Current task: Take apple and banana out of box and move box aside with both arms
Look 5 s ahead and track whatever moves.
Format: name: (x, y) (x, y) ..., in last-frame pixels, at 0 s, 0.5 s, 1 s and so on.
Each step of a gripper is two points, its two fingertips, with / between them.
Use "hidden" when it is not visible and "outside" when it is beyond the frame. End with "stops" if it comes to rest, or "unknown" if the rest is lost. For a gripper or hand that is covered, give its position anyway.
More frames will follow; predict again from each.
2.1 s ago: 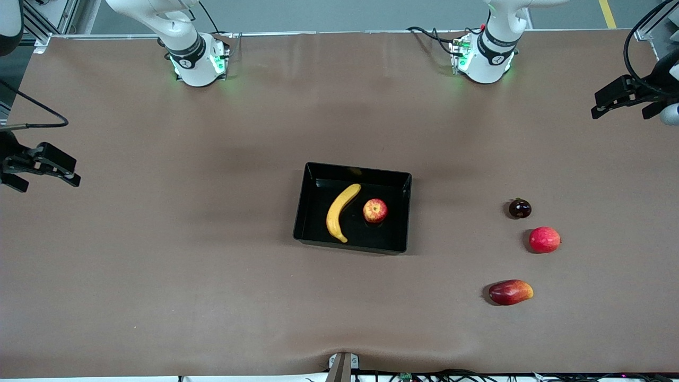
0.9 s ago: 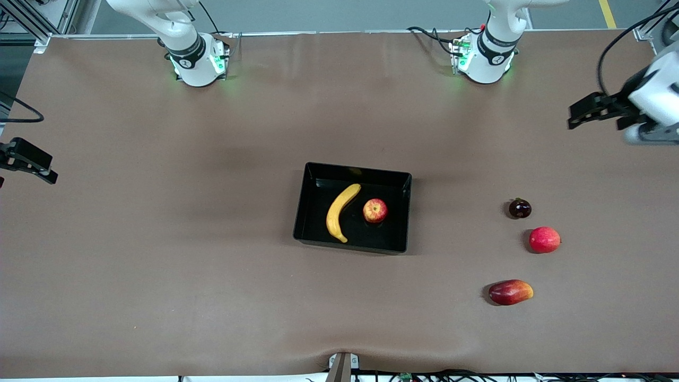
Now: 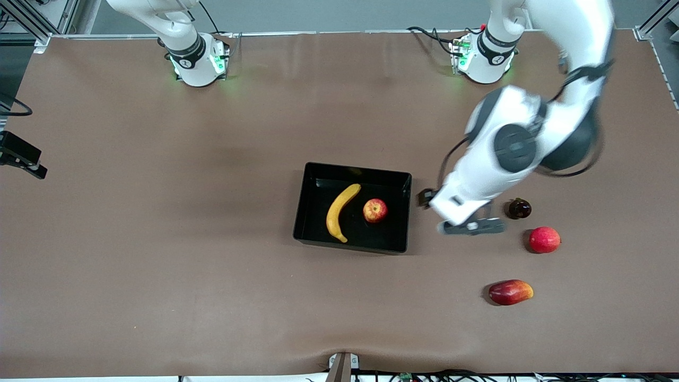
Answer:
red-yellow apple: (375, 210) hidden hidden hidden (375, 210) (375, 210) (424, 219) (473, 228) (505, 236) (500, 240) (500, 240)
robot's left gripper: (428, 205)/(464, 204) (368, 217)/(399, 218) (358, 216)/(387, 219) (358, 208)/(386, 211) (363, 206)/(383, 209) (362, 205)/(384, 208) (396, 214)/(421, 218) (470, 224)/(494, 231) (499, 229)/(520, 239) (490, 233)/(512, 245) (466, 230)/(498, 242)

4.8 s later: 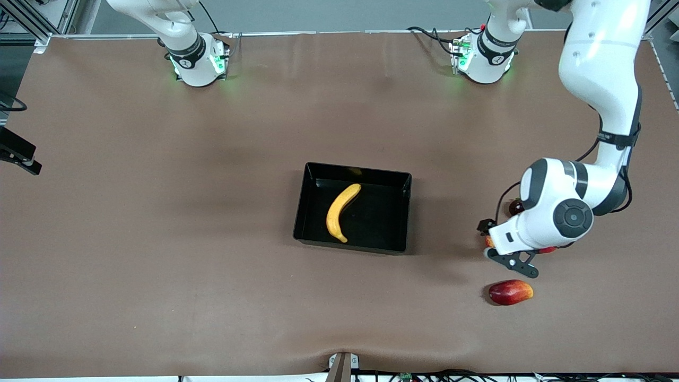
yellow banana: (341, 211) (341, 211) (341, 211) (341, 211) (341, 211) (340, 211) (340, 210) (347, 213) (362, 212) (404, 216) (450, 220)
robot's left gripper: (483, 233)/(513, 246) (410, 217)/(442, 224) (345, 206)/(376, 211) (324, 205)/(353, 211) (323, 204)/(350, 210) (324, 205)/(342, 210) (329, 208)/(340, 210) (336, 209)/(348, 212) (346, 208)/(358, 210) (384, 209)/(397, 209) (435, 212)/(448, 213)

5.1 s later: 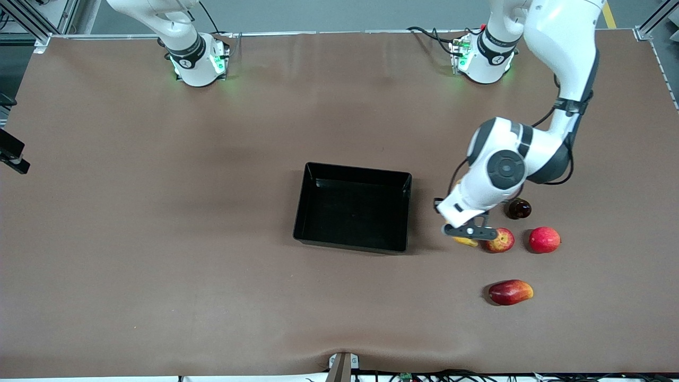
yellow banana: (462, 221) (460, 211) (469, 211) (474, 211) stops
robot's left gripper: (445, 213)/(458, 215) (449, 202)/(461, 206) (463, 202)/(473, 208) (466, 203)/(475, 209) (465, 203)/(474, 209) (462, 202)/(481, 214) (476, 213)/(503, 228) (503, 225)/(536, 241) (527, 220)/(563, 233) (547, 203)/(588, 209) (573, 151)/(619, 149)
robot's right gripper: outside/(29, 169) outside/(31, 171) outside/(32, 172) outside/(49, 177) (27, 189)/(77, 185) (52, 195)/(100, 192) (56, 195)/(103, 192) (90, 202)/(135, 201) (123, 211)/(166, 213) (145, 217)/(186, 220) (174, 223)/(211, 229)

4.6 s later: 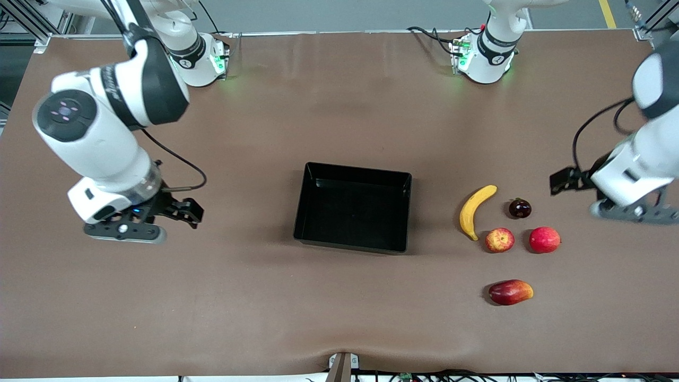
robot's left gripper: (553, 193)/(596, 197) (573, 139)/(618, 135) (572, 118)/(618, 112) (575, 123)/(620, 117) (572, 126)/(617, 120) (593, 132)/(639, 131) stops
robot's right gripper: (156, 221)/(196, 224) (180, 223)/(217, 230) (211, 224)/(245, 233) (230, 221)/(262, 231) (251, 223)/(282, 231) (264, 226)/(295, 231) (277, 230)/(307, 231) (281, 233)/(310, 233) (290, 234)/(307, 234) (294, 234)/(304, 234) (297, 234)/(301, 234)

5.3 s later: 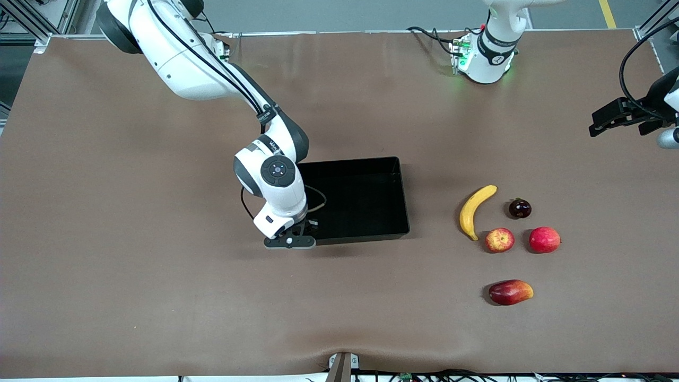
black box: (351, 202) (348, 203) (335, 204) (320, 205) (304, 207) (279, 206) (246, 205) (210, 206) (186, 209) (171, 209) (163, 208)
robot's right gripper: (298, 236)/(300, 236) (296, 236)/(297, 236) (275, 234)/(277, 234) (258, 232)/(260, 232) (243, 231)/(245, 231) (220, 231)/(222, 230) (185, 232)/(187, 232) (150, 237)/(153, 237) (122, 237)/(125, 237) (108, 235)/(110, 235) (97, 232)/(99, 232)

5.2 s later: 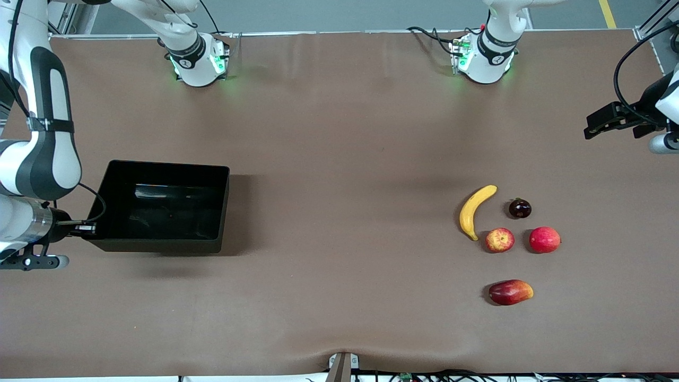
robot's right gripper: (95, 231)/(97, 231) (107, 233)/(109, 233) (101, 234)/(103, 233) (92, 234)/(94, 234) (93, 232)/(94, 232) (97, 232)/(99, 232) (95, 233)/(96, 233) (86, 234)/(103, 234) (82, 235)/(105, 235) (76, 231)/(103, 229) (65, 224)/(94, 222)

